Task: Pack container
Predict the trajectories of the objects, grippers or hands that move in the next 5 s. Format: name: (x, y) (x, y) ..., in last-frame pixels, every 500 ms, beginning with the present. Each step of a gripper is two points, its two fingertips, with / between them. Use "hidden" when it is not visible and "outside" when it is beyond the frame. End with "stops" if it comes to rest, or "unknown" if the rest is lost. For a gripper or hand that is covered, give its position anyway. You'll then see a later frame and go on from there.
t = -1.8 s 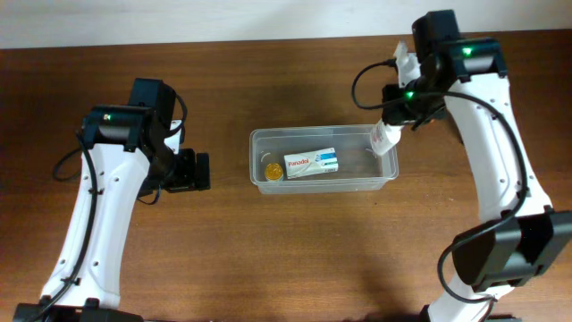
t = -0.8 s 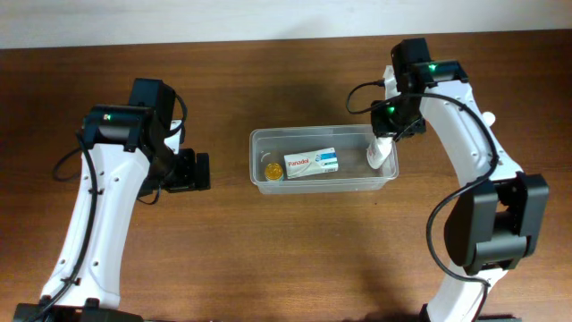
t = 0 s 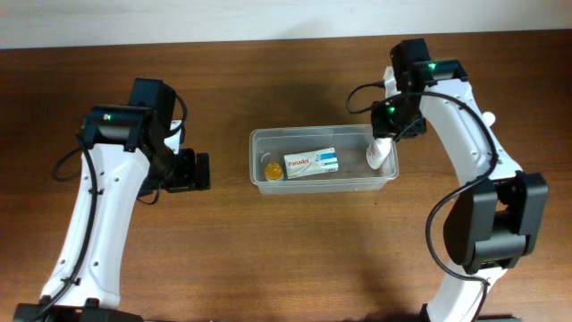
robot's right gripper: (375, 134)/(390, 134) (397, 99)/(433, 98) (486, 91)/(535, 98) (493, 99)/(537, 103) (474, 120)/(510, 126) (473, 118)/(507, 122) (469, 121)/(499, 125) (469, 122)/(494, 125) (468, 126)/(489, 129) (472, 127)/(482, 128) (471, 133)/(479, 134)

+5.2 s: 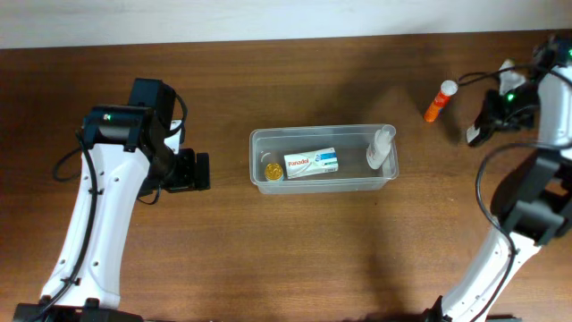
dark bottle with white cap: (483, 129) (491, 123) (459, 118) (398, 118) (384, 121) (370, 124) (361, 130) (360, 139) (358, 147) stops
robot's right gripper: (477, 124)/(485, 127) (515, 102)/(526, 105) (450, 115)/(462, 115) (369, 111)/(381, 109) (354, 119)/(365, 118) (354, 115)/(365, 114) (354, 125)/(364, 125) (352, 131)/(362, 131) (350, 138)/(360, 138) (354, 143)/(363, 144) (353, 143)/(363, 143)

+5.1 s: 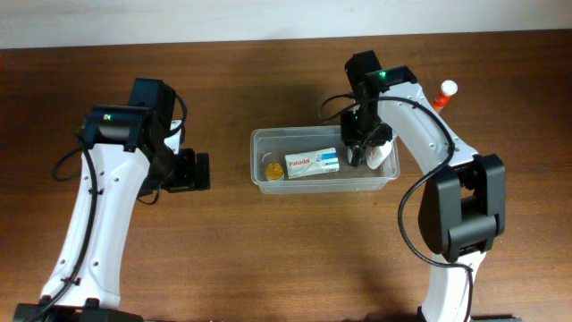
orange tube with white cap: (441, 101) (441, 101) (441, 101) (441, 101) (441, 101) (441, 101) (441, 101) (441, 101) (441, 102) (447, 104) (458, 94)
robot's right gripper: (351, 143)/(366, 143) (350, 142)/(366, 142) (349, 131)/(365, 131) (391, 65)/(416, 66) (454, 64)/(478, 69) (437, 83)/(459, 85) (432, 89)/(451, 91) (431, 92)/(448, 94) (433, 96)/(443, 97) (438, 102)/(443, 103) (452, 74)/(458, 76)

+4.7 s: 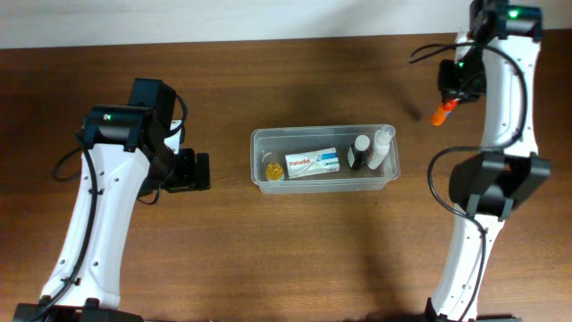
orange tube with white cap: (450, 105) (463, 88) (447, 141) (398, 143) (383, 148) (382, 153) (380, 157) (378, 161) stops
robot's right gripper: (445, 100)/(451, 101) (462, 86)/(469, 87) (447, 143)/(454, 143) (396, 141)/(403, 141) (377, 145)/(383, 144) (377, 146)/(383, 145) (377, 151)/(383, 150) (375, 157)/(381, 156) (372, 155)/(382, 153) (373, 150)/(387, 148) (394, 127)/(417, 123)

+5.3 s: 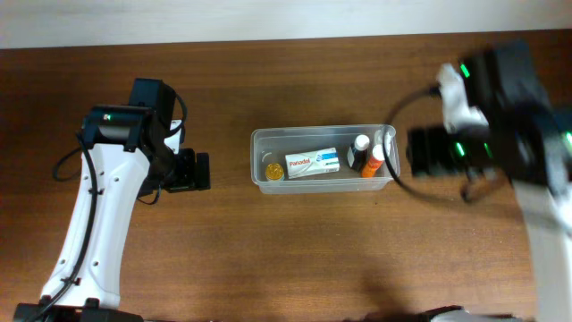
robot's right gripper: (409, 157)/(460, 151) (436, 206)/(496, 214) (412, 179)/(463, 187) (397, 179)/(445, 185) (387, 193)/(432, 197) (406, 177)/(456, 185) (427, 184)/(481, 193) (441, 196)/(495, 205) (425, 224)/(474, 234) (417, 241)/(463, 251) (419, 225)/(465, 234)

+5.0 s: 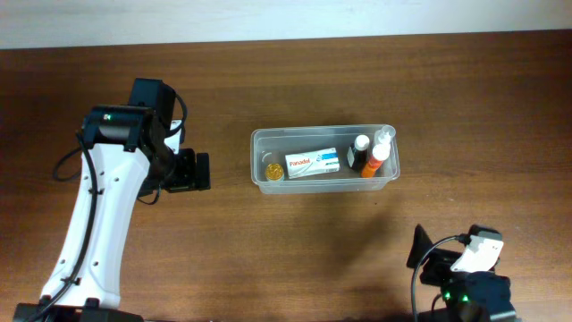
robot's left gripper: (156, 190)/(205, 185) (156, 190)/(205, 185) (156, 190)/(205, 185) (156, 190)/(205, 185) (156, 190)/(205, 185) (156, 190)/(205, 185) (156, 190)/(205, 185) (156, 190)/(205, 185) (146, 181)/(198, 175) (144, 186)/(197, 185) (173, 189)/(222, 203)
robot's right gripper: (419, 225)/(465, 234) (433, 189)/(480, 194) (412, 187)/(461, 186) (389, 195)/(435, 186) (383, 201)/(428, 192) stops

